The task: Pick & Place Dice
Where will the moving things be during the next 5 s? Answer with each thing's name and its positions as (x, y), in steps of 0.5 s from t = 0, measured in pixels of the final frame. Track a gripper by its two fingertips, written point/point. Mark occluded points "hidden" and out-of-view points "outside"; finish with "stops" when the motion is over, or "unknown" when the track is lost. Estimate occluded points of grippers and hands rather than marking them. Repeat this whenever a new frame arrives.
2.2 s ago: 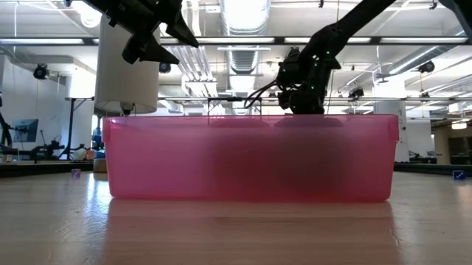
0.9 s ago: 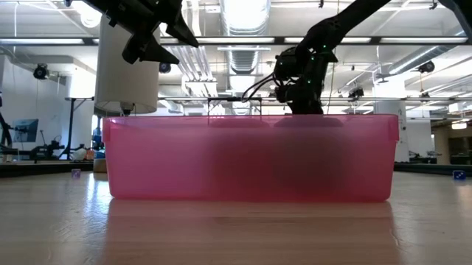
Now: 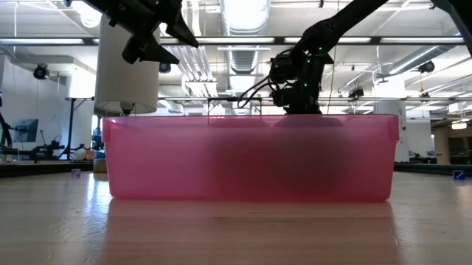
large green die: hidden hidden hidden hidden hidden hidden hidden hidden hidden (304, 116) (307, 98)
robot's right gripper: (294, 140)/(301, 143) (292, 135)/(300, 138) (293, 137)/(301, 140) (292, 141)/(300, 143) (292, 142)/(300, 145) (293, 146)/(302, 148) (294, 146)/(302, 148) (294, 146)/(302, 147) (297, 137)/(304, 139) (298, 110)/(302, 114) (307, 74)/(308, 86)

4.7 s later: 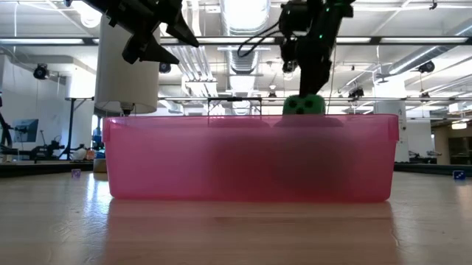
large green die: (304, 116) (309, 86) (314, 73) (316, 64) (316, 64) (316, 64) (309, 86) hidden hidden hidden hidden
robot's left gripper: (180, 62)/(199, 45) (180, 61)/(199, 45) (180, 61)/(199, 45) (180, 61)/(199, 45) (185, 59)/(201, 42) (196, 27)/outside (194, 21)/outside (193, 22)/outside (193, 23)/outside (192, 25)/outside (191, 32)/outside
robot's right gripper: (302, 96)/(305, 102) (309, 61)/(311, 77) (315, 42)/(315, 64) (319, 33)/(316, 57) (318, 33)/(316, 57) (318, 33)/(316, 57) (318, 33)/(316, 57) (320, 32)/(316, 56) (316, 24)/(314, 43) (305, 24)/(307, 42) (304, 45)/(301, 61)

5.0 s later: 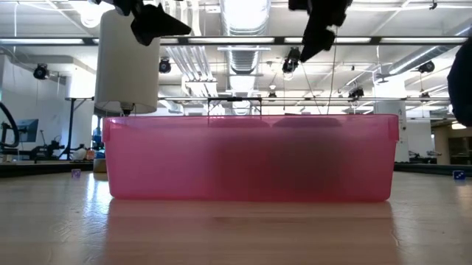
robot's left gripper: (191, 32)/outside (188, 55)/(202, 36) (185, 63)/(201, 48) stops
robot's right gripper: (304, 45)/(301, 61) (293, 93)/(287, 100) (291, 101)/(285, 108) (287, 100)/(284, 108) (286, 99)/(283, 107) (283, 99)/(279, 106) (286, 111)/(278, 115) (284, 128)/(275, 130) (284, 133)/(276, 135) (284, 139)/(276, 141) (285, 131)/(277, 134)

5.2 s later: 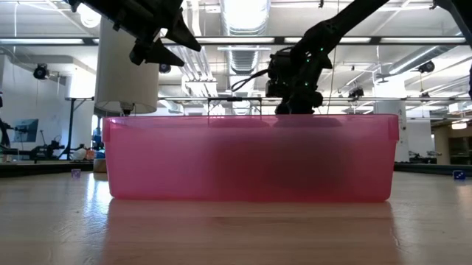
large green die: hidden hidden hidden hidden hidden hidden hidden (288, 99) (291, 82) (294, 64) (296, 62)
robot's right gripper: (286, 136)/(278, 139) (288, 140)/(279, 143) (288, 141)/(279, 144) (289, 142)/(281, 145) (288, 142)/(281, 145) (286, 132)/(280, 136) (290, 109)/(286, 115) (294, 82)/(292, 92) (313, 62)/(304, 77) (318, 27)/(301, 53) (306, 45)/(295, 68)

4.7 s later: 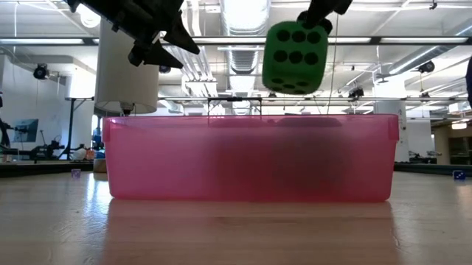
large green die: (295, 57) (297, 64) (298, 71) (300, 76) (304, 80) (307, 88) stops
robot's left gripper: (183, 66)/(199, 52) (182, 68)/(198, 55) (182, 68)/(198, 55) (182, 68)/(198, 55) (182, 68)/(198, 55) (182, 68)/(198, 55) (182, 68)/(198, 55) (182, 68)/(198, 55) (183, 68)/(198, 55) (180, 61)/(193, 52) (174, 63)/(188, 50)
robot's right gripper: (307, 29)/(296, 54) (306, 44)/(295, 68) (307, 47)/(295, 70) (309, 47)/(296, 70) (314, 44)/(297, 70) (306, 30)/(290, 57) outside/(289, 25) outside outside outside outside

